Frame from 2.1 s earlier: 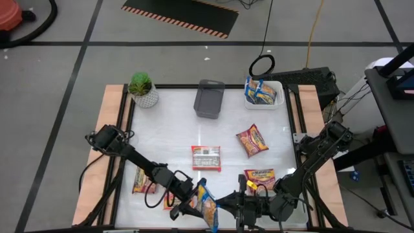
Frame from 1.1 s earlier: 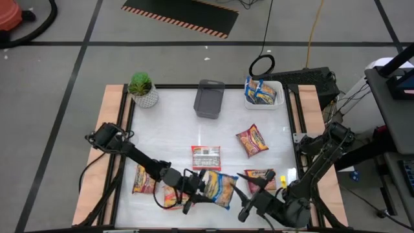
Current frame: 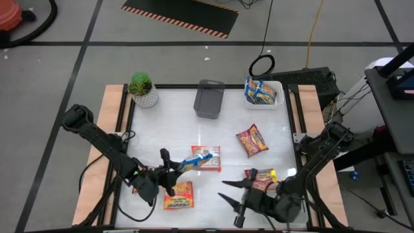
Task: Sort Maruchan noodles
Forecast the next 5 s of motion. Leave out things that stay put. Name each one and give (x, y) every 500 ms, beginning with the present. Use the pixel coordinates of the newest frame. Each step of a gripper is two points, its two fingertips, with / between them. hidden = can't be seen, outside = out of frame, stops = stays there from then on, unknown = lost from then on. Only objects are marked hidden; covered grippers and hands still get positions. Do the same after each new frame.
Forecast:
blue noodle packet: (195, 162) (193, 170) (193, 169) (194, 167) (192, 166) (191, 167) (190, 168) (190, 168) (193, 166) (206, 146) (221, 106)
robot's left gripper: (188, 164)/(189, 168) (184, 162)/(184, 165) (184, 160)/(184, 163) (184, 159)/(184, 163) (183, 160)/(184, 163) (183, 161)/(184, 164) (184, 162)/(184, 165) (184, 163)/(184, 166) (183, 159)/(184, 171) (170, 143)/(174, 157) (165, 139)/(168, 152)
robot's right gripper: (218, 191)/(221, 180) (205, 190)/(207, 180) (208, 191)/(209, 181) (193, 185)/(196, 174) (190, 176)/(192, 165) (192, 173)/(194, 164) (193, 173)/(196, 162) (193, 173)/(194, 166) (194, 172)/(195, 166) (211, 150)/(215, 145) (221, 112)/(225, 108)

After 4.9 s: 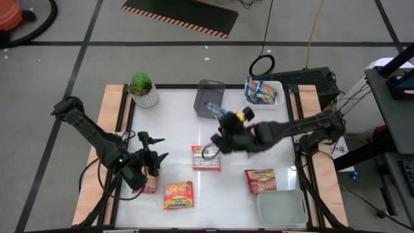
blue noodle packet: (218, 111) (235, 90) (251, 84) (260, 88) (263, 92) (264, 95) (262, 94) (263, 95) (266, 95) (270, 95) (272, 95)
robot's left gripper: (165, 139)/(169, 153) (165, 139)/(168, 153) (165, 141)/(169, 154) (166, 142)/(169, 156) (169, 146)/(172, 160) (171, 147)/(174, 162) (172, 145)/(175, 160) (172, 144)/(175, 159) (172, 146)/(175, 161) (172, 146)/(175, 161) (174, 150)/(176, 164)
robot's right gripper: (219, 117)/(224, 113) (238, 92)/(244, 90) (251, 84)/(257, 82) (265, 86)/(271, 84) (276, 97)/(281, 96) (268, 93)/(273, 92) (269, 83)/(274, 83) (273, 82)/(278, 81) (266, 83)/(277, 82) (240, 87)/(253, 84) (212, 143)/(220, 133)

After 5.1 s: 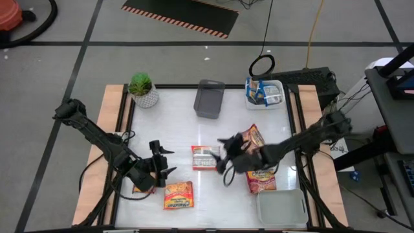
robot's left gripper: (175, 153)/(177, 167) (177, 164)/(178, 179) stops
robot's right gripper: (209, 151)/(217, 140) (199, 177)/(204, 165) (207, 182)/(212, 168) (215, 173)/(220, 160) (218, 172)/(223, 159) (222, 173)/(226, 161) (218, 173)/(222, 160) (219, 169)/(223, 157) (221, 165)/(226, 154) (221, 165)/(226, 154) (222, 164)/(224, 157)

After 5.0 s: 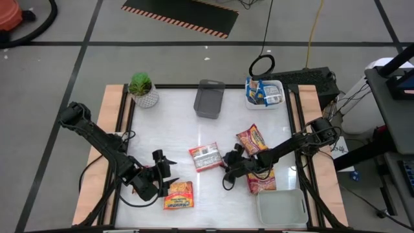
red and white noodle packet: (206, 157) (206, 157) (208, 159) (209, 158) (209, 160) (208, 163) (208, 166) (209, 167) (210, 170) (213, 177) (216, 183)
robot's left gripper: (177, 163)/(179, 178) (177, 163)/(179, 178) (178, 164)/(179, 178) (188, 172)/(187, 186) (193, 162)/(194, 175) (201, 160)/(201, 173) (206, 157)/(205, 171) (205, 163)/(204, 171) (206, 166)/(205, 170) (205, 173)/(204, 178) (207, 179)/(206, 184)
robot's right gripper: (222, 164)/(224, 157) (222, 165)/(222, 165) (216, 167)/(216, 167) (216, 165)/(216, 165) (215, 169)/(215, 169) (215, 172)/(215, 172) (216, 175)/(216, 175) (215, 175)/(215, 175) (214, 175)/(214, 175) (224, 178)/(224, 171) (233, 186)/(232, 178)

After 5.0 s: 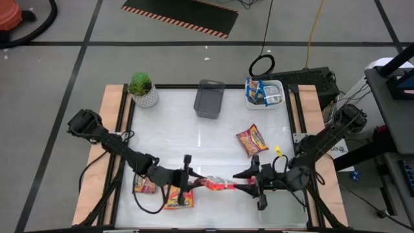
red and white noodle packet: (217, 184) (221, 190) (222, 196) (222, 191) (224, 178) (252, 182) (265, 187) (260, 183) (253, 179) (240, 176) (241, 174)
robot's left gripper: (207, 179)/(206, 184) (210, 186)/(209, 191) (211, 189)/(210, 194) (208, 189)/(208, 196) (209, 178)/(210, 184) (238, 184)/(241, 190) (250, 190)/(253, 195) (247, 189)/(250, 194) (240, 184)/(243, 188) (231, 182)/(233, 184) (231, 180)/(233, 183)
robot's right gripper: (233, 184)/(233, 176) (236, 178)/(235, 170) (235, 179)/(235, 170) (241, 183)/(240, 174) (252, 189)/(250, 180) (268, 191)/(266, 181) (290, 207)/(287, 196) (291, 205)/(289, 195) (272, 193)/(272, 183) (264, 205)/(261, 194) (259, 196)/(257, 186)

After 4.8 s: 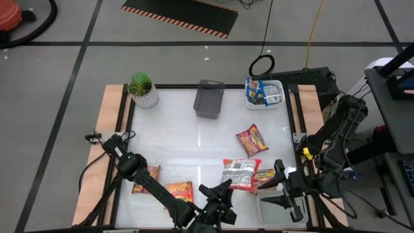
red and white noodle packet: (240, 175) (241, 174) (245, 178) (245, 177) (245, 177) (244, 178) (251, 184) (260, 191) (277, 197) (291, 201) (292, 201)
robot's left gripper: (231, 180)/(234, 183) (232, 179)/(235, 181) (236, 182)/(238, 185) (235, 181)/(237, 184) (237, 182)/(239, 185) (237, 182)/(239, 185) (237, 186)/(239, 190) (235, 187)/(243, 199) stops
robot's right gripper: (261, 199)/(258, 189) (258, 197)/(256, 188) (252, 202)/(252, 194) (255, 195)/(256, 188) (242, 187)/(241, 181) (242, 184)/(240, 177) (245, 187)/(244, 183) (254, 195)/(252, 191) (275, 196)/(271, 193) (295, 207)/(290, 206) (299, 206)/(294, 204)

